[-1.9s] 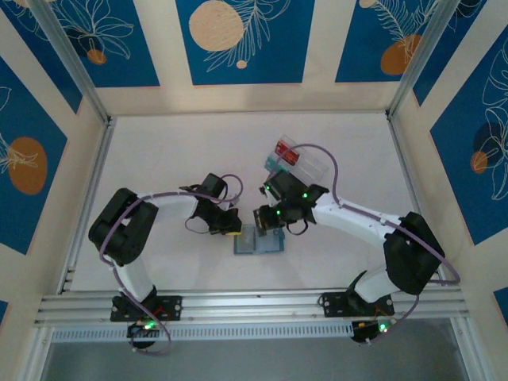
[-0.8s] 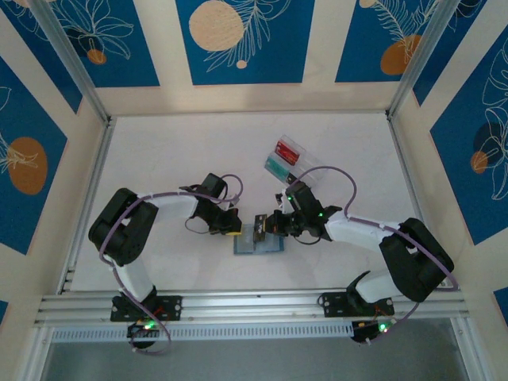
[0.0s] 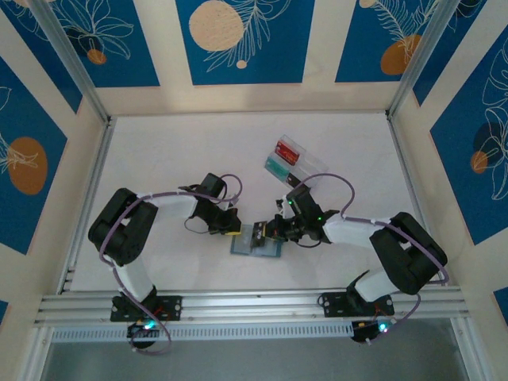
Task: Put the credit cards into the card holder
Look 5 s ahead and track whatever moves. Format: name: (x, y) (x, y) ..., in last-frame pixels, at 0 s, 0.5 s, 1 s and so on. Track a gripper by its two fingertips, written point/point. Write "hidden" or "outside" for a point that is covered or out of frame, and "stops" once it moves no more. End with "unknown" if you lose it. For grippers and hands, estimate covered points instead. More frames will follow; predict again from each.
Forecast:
black patterned credit card: (258, 235) (258, 236) (257, 240) (252, 240) (245, 240) stops
robot's left gripper: (240, 232)/(240, 232) (240, 232)/(240, 232) (240, 232)/(240, 232) (240, 233)/(240, 233) (237, 233)/(238, 233) (232, 235)/(232, 235) (228, 240)/(228, 240) (231, 240)/(231, 240) stops
robot's right gripper: (264, 234)/(265, 234) (263, 235)/(264, 235) (264, 239)/(264, 240) (258, 239)/(259, 239) (250, 239)/(251, 240) (250, 239)/(251, 239) (250, 238)/(250, 239) (248, 238)/(248, 238) (251, 235)/(259, 236) (265, 230)/(276, 230) (266, 232)/(275, 232)

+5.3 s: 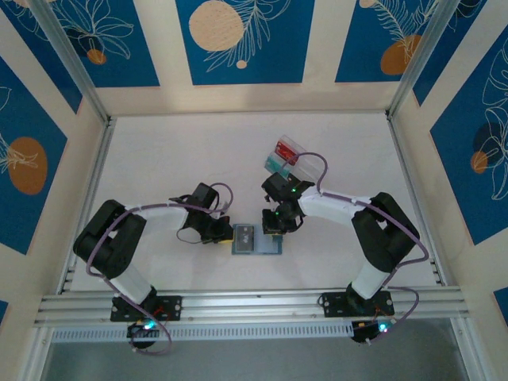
robot's left gripper: (233, 240)/(233, 240) (234, 240)/(234, 240) (227, 245)/(227, 245) (220, 237)/(220, 237) (231, 231)/(231, 231) (234, 237)/(234, 237) (234, 237)/(234, 237) (233, 237)/(233, 237) (233, 231)/(233, 231) (238, 234)/(238, 234) (237, 234)/(237, 234)
robot's right gripper: (267, 232)/(270, 232) (247, 228)/(250, 228) (229, 224)/(242, 225) (257, 235)/(268, 236) (268, 232)/(279, 235) (264, 240)/(275, 243) (247, 241)/(258, 242) (235, 242)/(247, 244) (233, 242)/(246, 244) (232, 242)/(245, 244) (248, 203)/(266, 204)

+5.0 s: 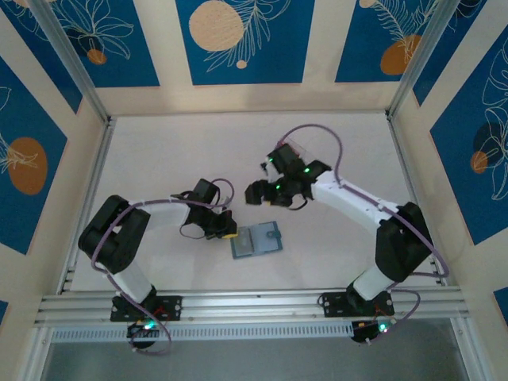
plain black credit card: hidden (298, 185) (298, 185) (287, 187) (284, 187) (284, 187) (285, 187) (287, 187) (289, 186) (291, 186) (289, 182)
robot's right gripper: (249, 201)/(268, 202) (316, 156)/(333, 169) (314, 148)/(328, 162) (295, 162)/(310, 173) (271, 167)/(296, 162) (280, 185)/(301, 175) (285, 186)/(302, 176) (288, 184)/(300, 177) (291, 182)/(298, 178) (292, 180)/(295, 178) (290, 179)/(290, 179)

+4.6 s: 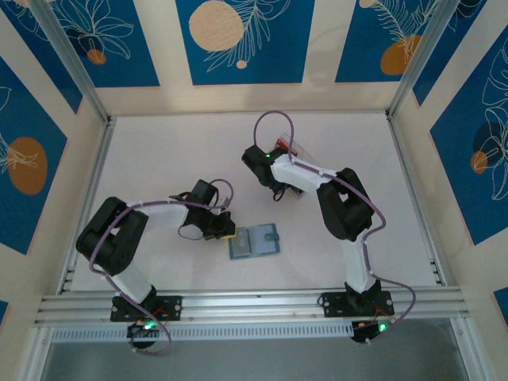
plain black credit card: (291, 184) (289, 182) (268, 194) (260, 232) (255, 227) (256, 229) (254, 229) (251, 236) (248, 242) (245, 243) (241, 240)
robot's right gripper: (292, 180)/(295, 178) (289, 180)/(290, 180) (271, 193)/(271, 193) (264, 231)/(264, 231) (259, 226)/(259, 226) (260, 228)/(261, 228) (258, 229)/(259, 230) (259, 237)/(259, 237) (254, 241)/(255, 241) (249, 242)/(250, 243) (247, 238)/(248, 238)

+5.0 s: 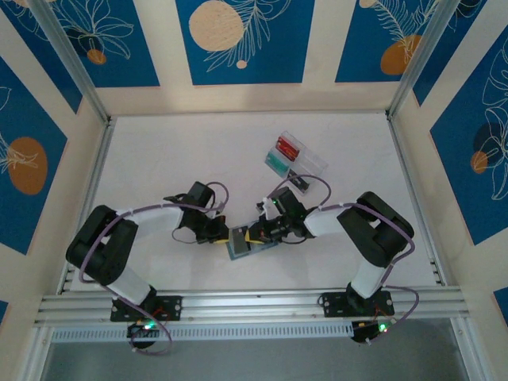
robot's right gripper: (247, 238)/(248, 238) (246, 239)/(247, 239) (244, 239)/(245, 239) (243, 239)/(251, 240) (244, 226)/(255, 226) (258, 230)/(268, 226) (255, 233)/(266, 228) (258, 231)/(260, 230) (255, 229)/(256, 229) (240, 236)/(248, 232) (226, 231)/(239, 230)

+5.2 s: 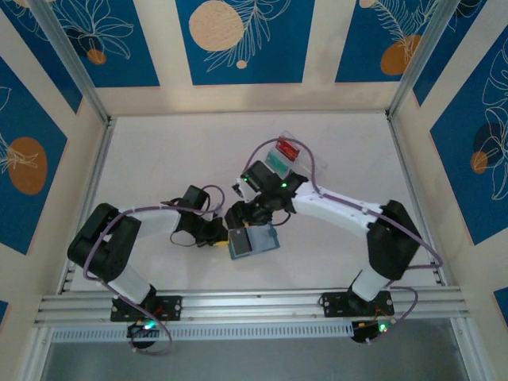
robot's left gripper: (229, 241)/(229, 241) (229, 242)/(229, 242) (229, 242)/(229, 242) (226, 238)/(226, 238) (217, 234)/(217, 234) (217, 232)/(217, 232) (219, 236)/(219, 236) (226, 240)/(226, 240) (227, 235)/(227, 235) (229, 231)/(229, 231) (235, 235)/(235, 235)
robot's right gripper: (229, 226)/(243, 224) (262, 238)/(277, 239) (252, 242)/(267, 243) (228, 243)/(243, 243) (241, 231)/(254, 231) (246, 238)/(255, 239) (262, 240)/(278, 243) (247, 234)/(261, 237) (230, 241)/(244, 243) stops

